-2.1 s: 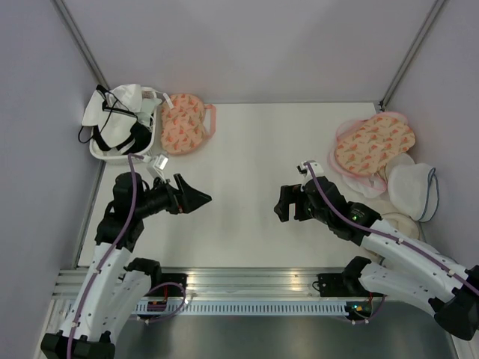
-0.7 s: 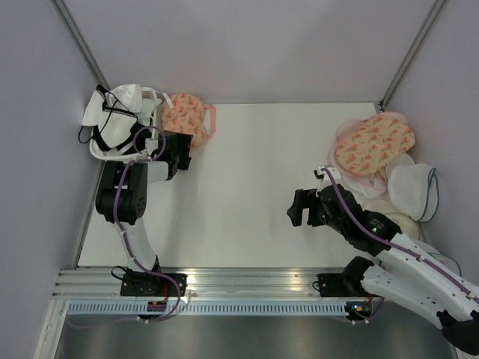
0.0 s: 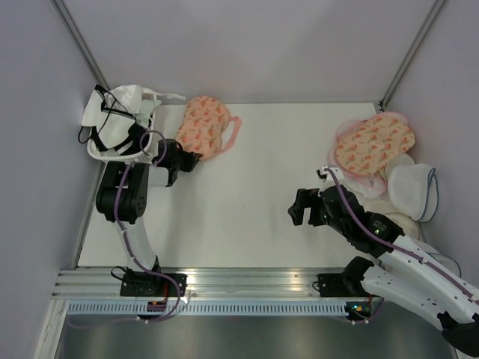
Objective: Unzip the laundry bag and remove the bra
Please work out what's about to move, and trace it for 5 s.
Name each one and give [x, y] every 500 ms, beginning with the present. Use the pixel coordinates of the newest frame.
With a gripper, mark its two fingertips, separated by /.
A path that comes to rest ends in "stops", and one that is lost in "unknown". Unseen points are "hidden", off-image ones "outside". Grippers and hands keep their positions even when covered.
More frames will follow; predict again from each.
peach patterned laundry bag: [205, 129] [231, 178] [235, 196] [237, 197] [238, 192] [238, 179] [241, 180] [243, 185] [247, 193] [244, 192] [242, 190]
robot's left gripper: [201, 155]/[201, 155] [220, 215]/[220, 215] [211, 221]/[211, 221] [214, 229]/[227, 216] [203, 226]/[217, 214] [189, 218]/[211, 210] [209, 189]/[228, 183] [225, 191]/[236, 186] [236, 198]/[236, 198] [229, 194]/[229, 194] [236, 197]/[236, 197]
robot's right gripper: [289, 210]/[313, 207] [282, 203]/[306, 201] [269, 210]/[269, 210] [261, 207]/[261, 207] [252, 193]/[252, 193] [254, 171]/[254, 171] [256, 174]/[256, 174] [256, 177]/[256, 177] [257, 184]/[272, 178] [262, 210]/[284, 202] [256, 239]/[278, 231]

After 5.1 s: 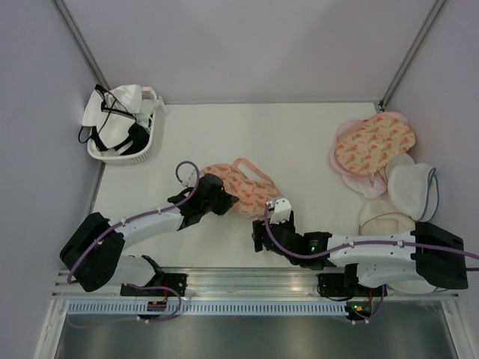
peach patterned laundry bag: [242, 189] [239, 191] [237, 194] [235, 195] [240, 192] [244, 193] [247, 195] [249, 196] [268, 198] [267, 199] [263, 202]
robot's left gripper: [237, 199]/[237, 199] [236, 205]/[236, 205] [230, 205]/[230, 205] [228, 207]/[228, 207] [236, 206]/[236, 206] [237, 207]/[237, 207] [241, 204]/[241, 204] [239, 206]/[239, 206] [240, 192]/[251, 188] [222, 227]/[237, 217] [221, 239]/[232, 221]
robot's right gripper: [253, 235]/[274, 228] [256, 221]/[257, 220] [275, 226]/[275, 226] [254, 239]/[268, 232] [236, 237]/[250, 230] [253, 221]/[253, 221] [270, 228]/[270, 228] [281, 228]/[281, 228] [284, 230]/[284, 230] [256, 237]/[256, 237] [233, 243]/[233, 243]

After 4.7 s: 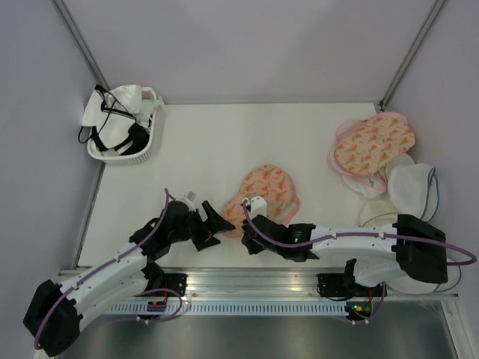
peach patterned laundry bag: [264, 200] [262, 203] [260, 202] [262, 201] [280, 197] [281, 205] [270, 211] [264, 210] [260, 197] [267, 188] [268, 190]
robot's left gripper: [220, 239]/[233, 226] [223, 240]/[234, 222] [230, 226]/[230, 226] [230, 215]/[230, 215] [241, 192]/[246, 190] [219, 216]/[237, 205] [238, 223]/[251, 210] [250, 215]/[250, 215] [235, 194]/[235, 194] [247, 179]/[254, 174] [237, 211]/[251, 205]
robot's right gripper: [243, 240]/[243, 240] [232, 242]/[232, 242] [243, 242]/[243, 242] [279, 224]/[279, 224] [286, 220]/[286, 220] [269, 226]/[269, 226] [251, 225]/[251, 225] [250, 227]/[250, 227] [263, 241]/[263, 241] [273, 235]/[273, 235] [258, 233]/[258, 233]

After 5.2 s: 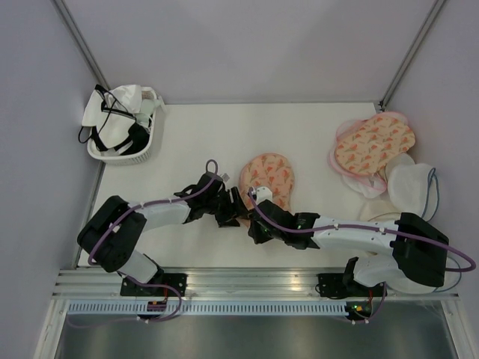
peach patterned laundry bag: [266, 191] [263, 190] [272, 184] [280, 187] [276, 197] [282, 201] [283, 199] [289, 200] [291, 203] stops
robot's left gripper: [240, 224]/[252, 217] [245, 212]/[245, 212] [251, 198]/[251, 198] [227, 190]/[242, 183] [236, 218]/[247, 210] [243, 212]/[243, 212] [228, 213]/[241, 203] [217, 211]/[232, 200] [214, 216]/[229, 205] [210, 221]/[224, 211] [209, 224]/[224, 214]
robot's right gripper: [249, 233]/[249, 233] [254, 236]/[254, 236] [276, 231]/[276, 231] [269, 230]/[269, 230] [242, 236]/[242, 236] [252, 236]/[252, 236] [283, 240]/[283, 240] [309, 221]/[322, 222] [267, 210]/[287, 207] [268, 205]/[276, 204] [287, 198]/[287, 198]

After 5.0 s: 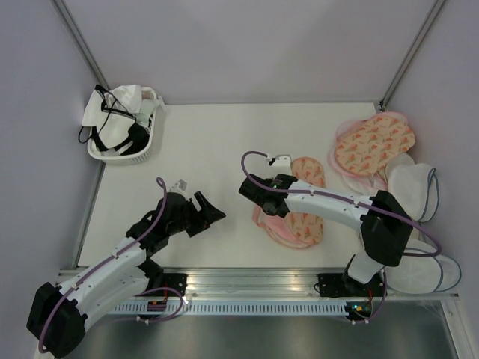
peach patterned laundry bag: [293, 203] [303, 205] [320, 208] stops
pink bra: [293, 207] [293, 207] [294, 206] [294, 206] [295, 206] [297, 206] [288, 197] [243, 154] [183, 114] [135, 101] [132, 102]
robot's left gripper: [210, 224]/[224, 214] [210, 225]/[224, 216] [241, 201]/[253, 198] [270, 190]/[282, 188] [279, 199]/[291, 196] [295, 201]/[300, 199] [298, 197]/[298, 197] [245, 133]/[245, 133] [148, 61]/[148, 61] [124, 96]/[124, 96] [125, 117]/[125, 114]
robot's right gripper: [289, 197]/[289, 197] [359, 180]/[375, 190] [318, 195]/[339, 202] [319, 195]/[341, 202] [319, 195]/[341, 202] [322, 196]/[338, 201] [324, 196]/[338, 200] [323, 196]/[337, 200] [315, 201]/[328, 204] [313, 203]/[326, 206] [307, 203]/[321, 205]

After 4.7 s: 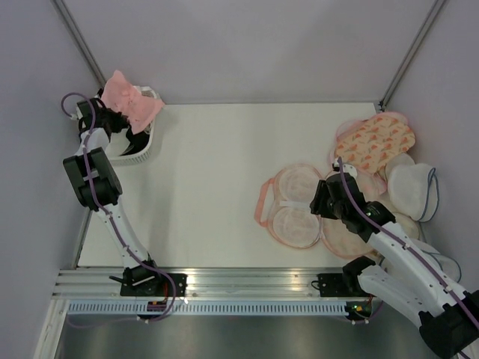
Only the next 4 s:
peach patterned laundry bag: [323, 209] [323, 209] [323, 209] [323, 209] [319, 208] [308, 205] [285, 200] [278, 199] [278, 199]
robot's left gripper: [126, 118]/[126, 118] [113, 112]/[117, 91] [151, 122]/[162, 103] [206, 181]/[219, 175] [204, 187]/[217, 182] [203, 190]/[216, 186] [201, 196]/[213, 191] stops
robot's right gripper: [311, 205]/[323, 207] [303, 201]/[323, 204] [330, 195]/[354, 207] [373, 197]/[393, 216] [370, 205]/[376, 210] [342, 196]/[342, 196] [283, 184]/[283, 184] [251, 181]/[269, 184] [286, 176]/[309, 174]

